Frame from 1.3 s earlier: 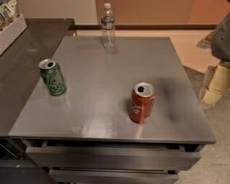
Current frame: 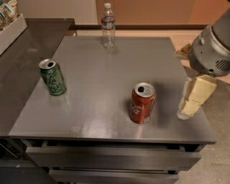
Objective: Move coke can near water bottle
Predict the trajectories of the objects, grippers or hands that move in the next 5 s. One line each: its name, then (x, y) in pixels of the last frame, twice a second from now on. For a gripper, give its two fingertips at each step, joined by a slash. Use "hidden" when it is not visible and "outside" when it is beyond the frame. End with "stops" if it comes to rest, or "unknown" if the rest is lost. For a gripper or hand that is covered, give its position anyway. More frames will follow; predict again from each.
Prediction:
red coke can: (142, 103) (142, 103) (142, 103) (142, 103) (141, 103) (140, 98) (138, 88) (136, 73) (132, 53) (129, 40) (128, 39)
robot gripper: (182, 117)/(175, 55) (168, 120)/(161, 61) (159, 121)/(151, 66) (152, 122)/(143, 69) (144, 117)/(138, 79) (137, 108)/(133, 84) (133, 95)/(131, 73) (129, 79)/(128, 59) (124, 58)/(125, 40) (121, 44)/(122, 29) (121, 42)/(121, 28)

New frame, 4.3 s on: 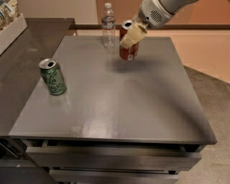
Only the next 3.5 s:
red coke can: (129, 40) (128, 39) (127, 38) (126, 38) (125, 39) (123, 40) stops
robot gripper: (121, 44)/(123, 29) (121, 42)/(122, 28) (120, 41)/(121, 28) (120, 40)/(120, 28) (118, 40)/(118, 28) (117, 40)/(117, 29) (116, 41)/(116, 29) (115, 41)/(115, 29)

